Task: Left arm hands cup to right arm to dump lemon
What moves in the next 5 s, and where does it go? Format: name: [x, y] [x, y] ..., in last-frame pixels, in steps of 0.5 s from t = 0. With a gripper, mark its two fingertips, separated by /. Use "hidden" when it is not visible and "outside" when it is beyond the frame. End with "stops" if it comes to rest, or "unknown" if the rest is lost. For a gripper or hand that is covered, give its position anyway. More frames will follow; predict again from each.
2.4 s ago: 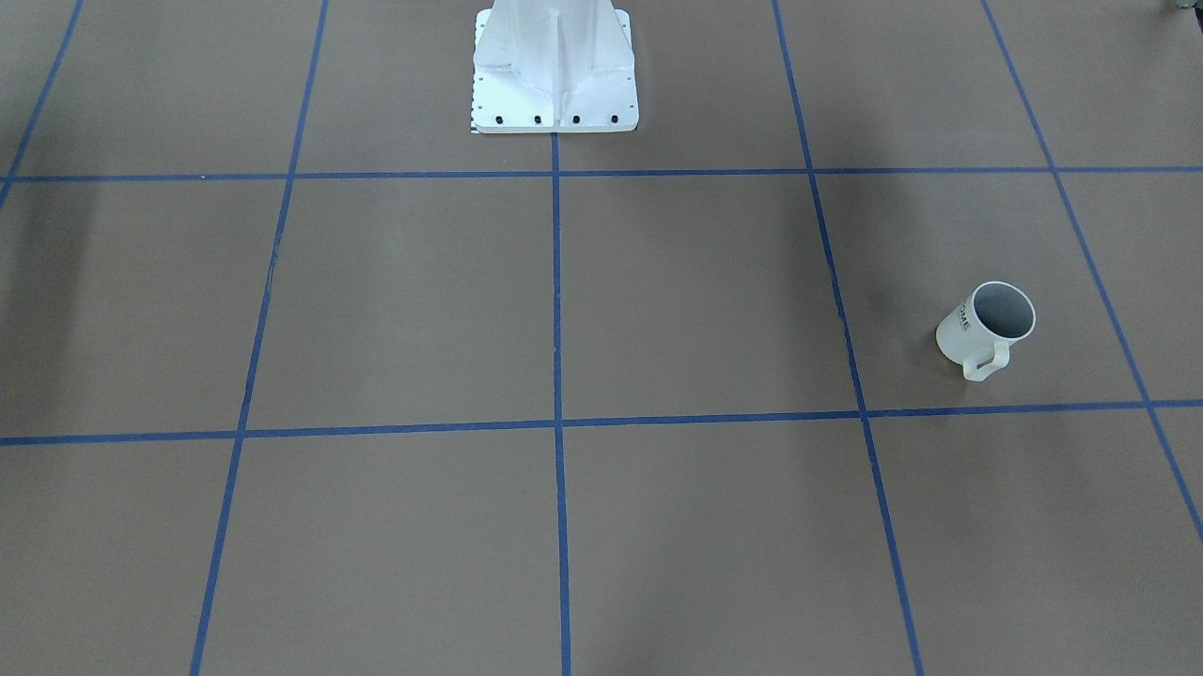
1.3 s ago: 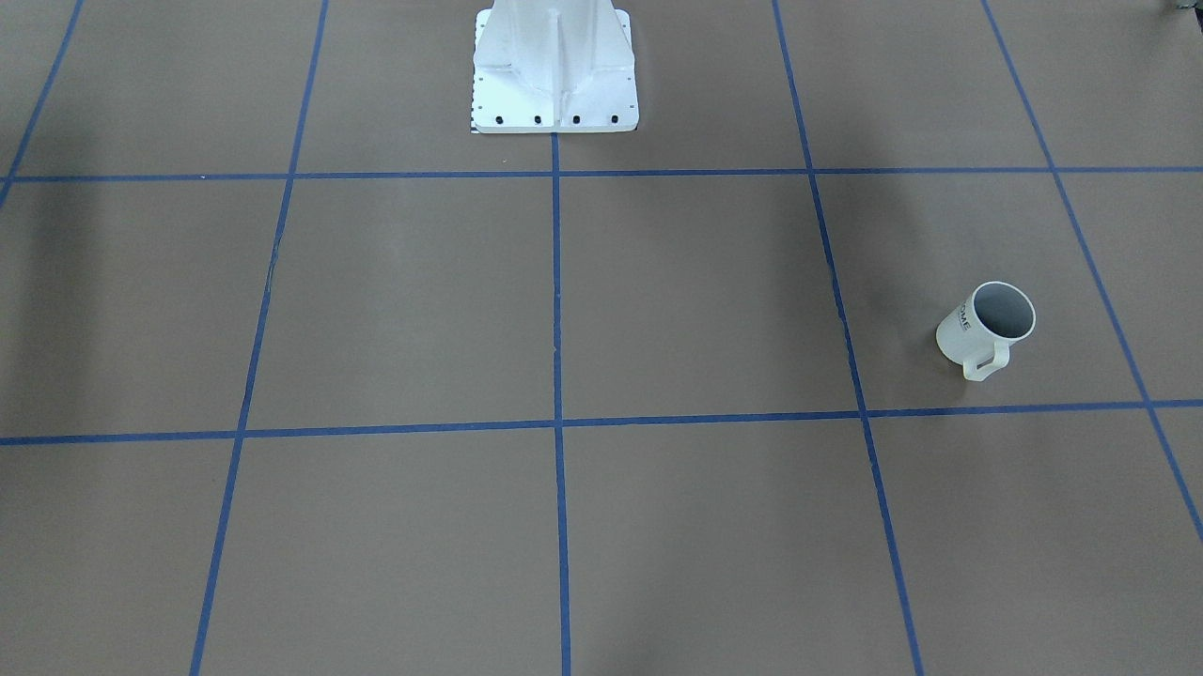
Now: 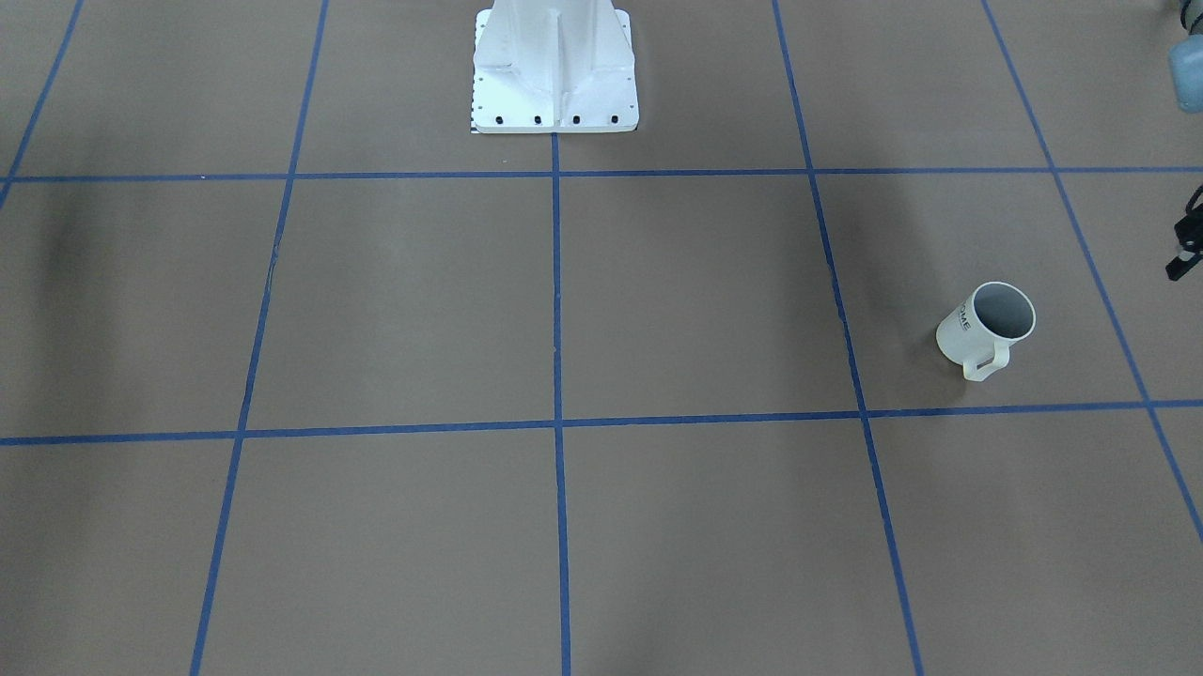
white mug: [985, 329] [985, 329] [985, 329] [985, 329] [985, 329] [975, 321] [947, 318] [890, 333] [832, 347] [757, 358] [663, 363]
robot's left gripper: outside/[1176, 276] [1129, 317]/[1062, 303] [1084, 325]/[1021, 316] [1049, 324]/[1022, 320] [1030, 322]/[1015, 319] [1020, 318]/[1018, 318] [1003, 304]/[1001, 303] [962, 320]/[960, 320] [888, 328]/[886, 327] [811, 343]/[810, 343] [712, 341]/[711, 341]
robot's right gripper: outside outside outside outside outside outside outside [38, 313]/outside [197, 344]/[114, 401] [384, 349]/[301, 402] [494, 325]/[417, 363]

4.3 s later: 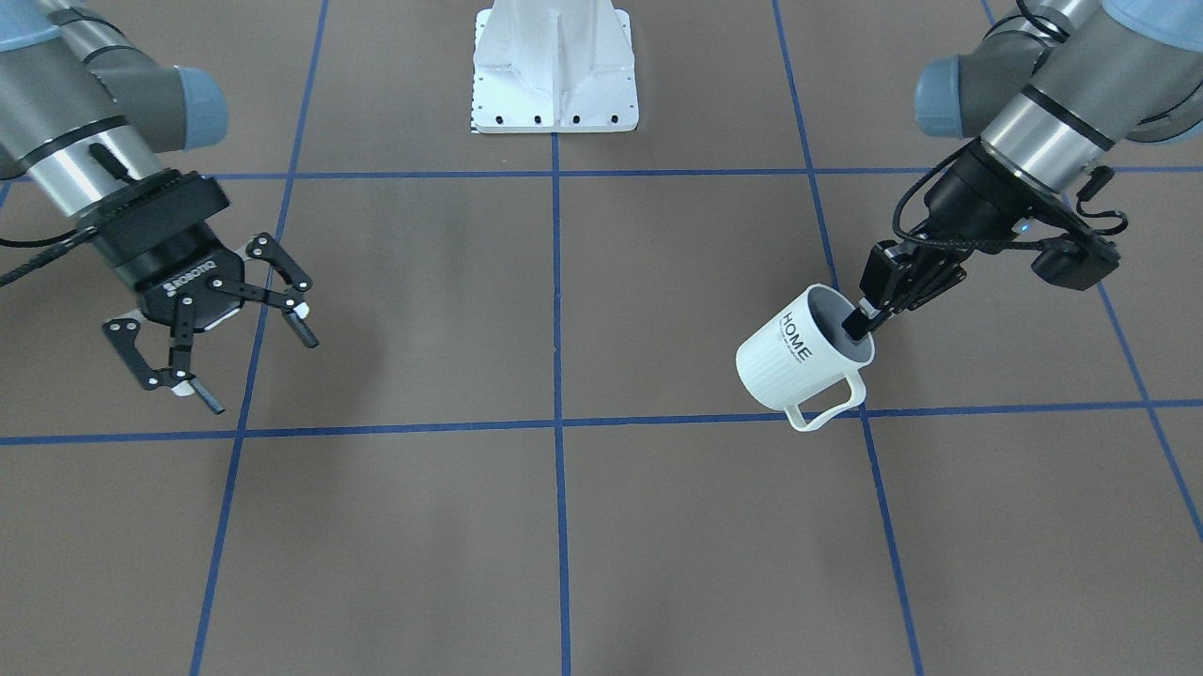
white mug: [803, 355] [709, 360] [633, 362] [598, 354] [573, 347] [554, 341] [541, 335] [538, 333] [532, 328] [524, 320] [518, 316]
robot's left gripper: [854, 334]/[853, 334] [762, 347]/[760, 347] [678, 332]/[676, 332] [644, 323]/[641, 323] [623, 324]/[621, 324] [595, 312]/[593, 313] [590, 312]/[587, 312] [588, 311]/[586, 311] [580, 306]/[578, 306] [574, 300]/[571, 300] [566, 292]/[564, 292]
robot's right gripper: [306, 352]/[224, 409] [446, 337]/[364, 381] [530, 323]/[456, 359] [548, 323]/[478, 358] [552, 319]/[485, 351] [558, 312]/[492, 343] [559, 310]/[492, 339] [554, 314]/[486, 342] stops

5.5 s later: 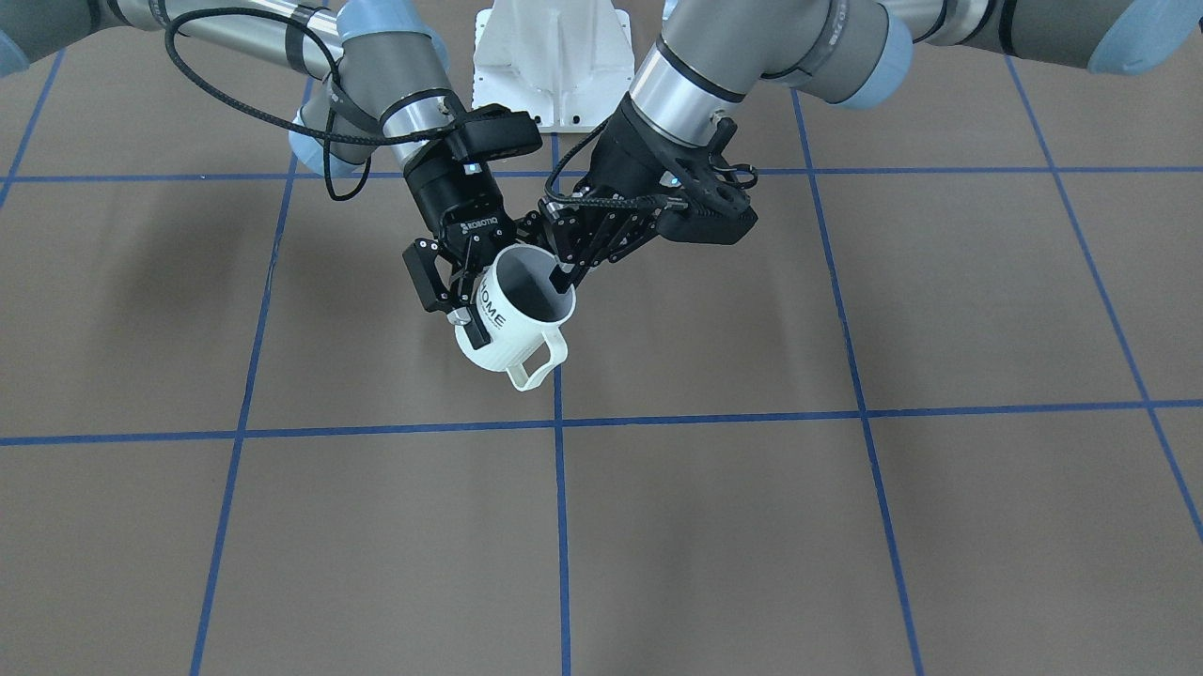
white mug: [513, 314] [488, 325] [464, 336] [439, 348] [319, 371] [168, 318] hidden hidden hidden hidden hidden
lemon slice: hidden hidden hidden [436, 359] [333, 382] [188, 328] hidden hidden hidden hidden hidden
robot's left gripper: [561, 286]/[558, 286] [581, 275]/[540, 273] [663, 273]/[585, 262] [868, 324]/[794, 310] [1088, 354]/[1004, 332] [1137, 352]/[1048, 328] stops
robot's right gripper: [552, 317]/[485, 344] [551, 319]/[488, 344] [544, 321]/[479, 347] [494, 353]/[408, 382] [390, 392]/[291, 424] [235, 332]/[130, 361] [94, 270]/outside outside outside outside outside

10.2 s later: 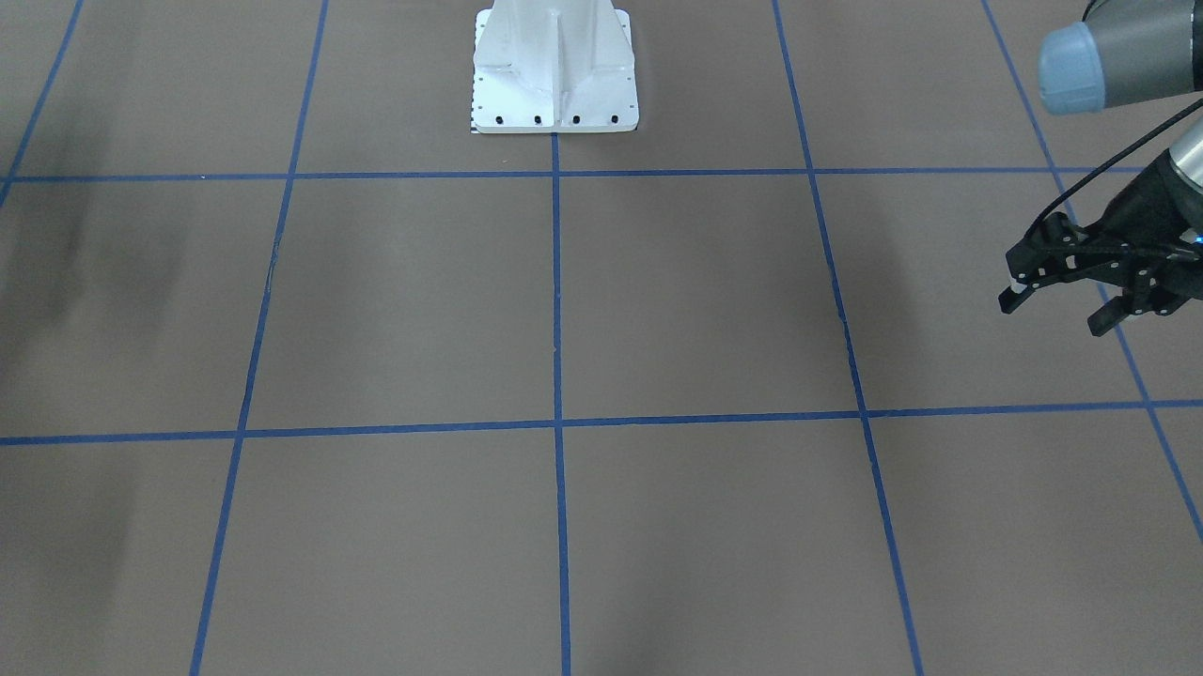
white mug: hidden hidden [166, 457] [276, 428] [387, 399] [479, 375] [484, 369] [490, 363] stops
robot's left gripper: [1089, 329]/[1005, 308] [968, 313]/[890, 299] [763, 274]/[685, 269] [681, 288]/[604, 291] [622, 329]/[546, 339] [605, 324]/[529, 335] [590, 326]/[518, 335] [567, 330]/[520, 335] [563, 329]/[519, 333] [556, 330]/[523, 333] [549, 331]/[531, 333]
robot's right gripper: outside [34, 426]/outside [260, 470]/[167, 510] [404, 462]/[319, 491] [489, 410]/[412, 431] [518, 383]/[445, 403] [530, 370]/[458, 389] stops

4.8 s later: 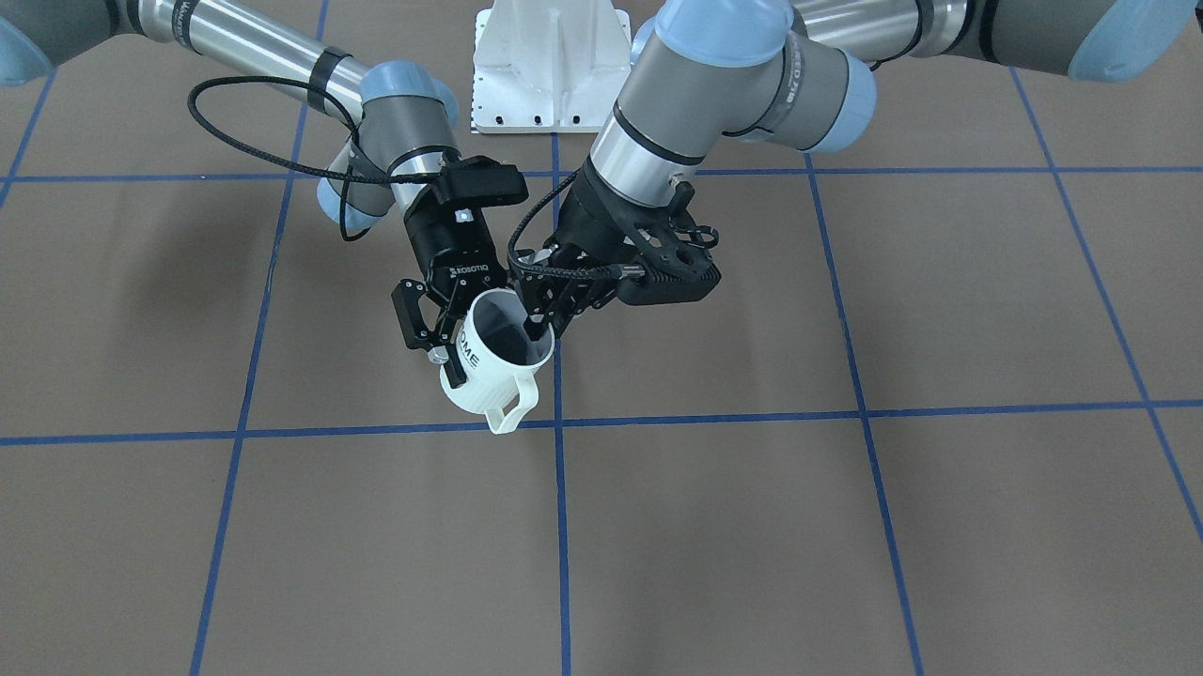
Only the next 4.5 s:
white mug: [496, 357] [495, 357] [495, 359] [497, 362] [498, 364] [500, 366] [501, 368] [509, 374] [522, 383] [580, 409]
robot's left gripper: [550, 331]/[529, 333] [543, 332]/[536, 333] [541, 333]/[538, 333] [543, 338]/[540, 338] [545, 341]/[542, 341] [548, 344]/[545, 344] [548, 345]/[545, 345] [553, 348]/[551, 348] [567, 357]/[564, 357] [621, 385]/[618, 385]
robot's right gripper: [534, 367]/[464, 384] [534, 363]/[459, 382] [534, 359]/[458, 377] [536, 349]/[457, 367] [532, 343]/[454, 360] [518, 315]/[441, 330] [523, 293]/[447, 306] [500, 309]/[418, 323] [386, 413]/[287, 438] [273, 474]/[159, 506]

